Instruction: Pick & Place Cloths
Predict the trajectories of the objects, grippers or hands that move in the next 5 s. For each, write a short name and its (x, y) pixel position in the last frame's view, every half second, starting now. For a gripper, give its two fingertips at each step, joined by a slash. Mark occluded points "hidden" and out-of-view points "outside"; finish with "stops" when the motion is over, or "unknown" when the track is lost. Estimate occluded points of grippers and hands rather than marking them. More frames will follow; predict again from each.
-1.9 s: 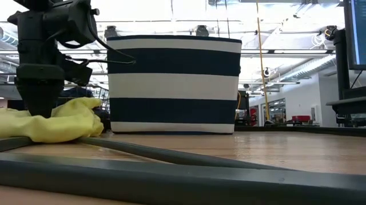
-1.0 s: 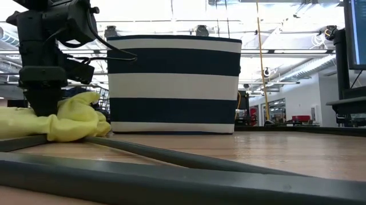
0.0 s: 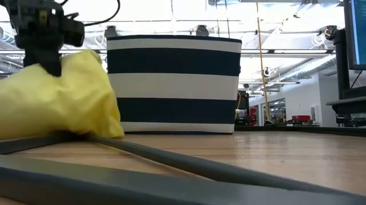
yellow cloth: (62, 101) (79, 83) (108, 31) (122, 14) (131, 5) (140, 9) (159, 17) (177, 32) hidden hidden hidden
dark gray clothes hanger: (152, 175) (129, 173) stops
robot's left gripper: (60, 83)/(61, 81) (80, 47)/(80, 43) outside outside outside outside outside (177, 30)/(177, 30) (175, 61)/(176, 62) (175, 78)/(176, 78) (174, 83)/(175, 83)

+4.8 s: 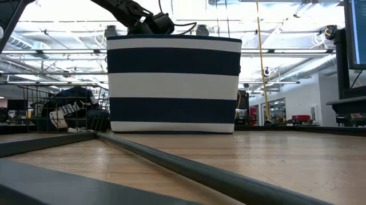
robot's left gripper: (176, 82)/(176, 82) (173, 84)/(174, 84) (174, 80)/(176, 79) (183, 61)/(187, 59) (184, 79)/(187, 77) (167, 25)/(170, 20) outside outside outside outside (91, 7)/outside
robot's right gripper: outside outside outside outside outside outside outside outside outside outside/(266, 12) (276, 13)/(274, 27)

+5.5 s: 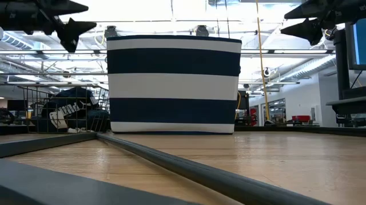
robot's left gripper: (96, 24)/(88, 9) (96, 31)/(88, 17) (99, 48)/(91, 35) (98, 52)/(90, 40) (100, 62)/(94, 50) (101, 65)/(98, 54) stops
robot's right gripper: (279, 19)/(277, 33) (277, 39)/(277, 52) (272, 56)/(273, 67) (279, 53)/(279, 66) (277, 68)/(280, 78) (277, 77)/(280, 86) (274, 66)/(277, 77) (272, 58)/(275, 70) stops

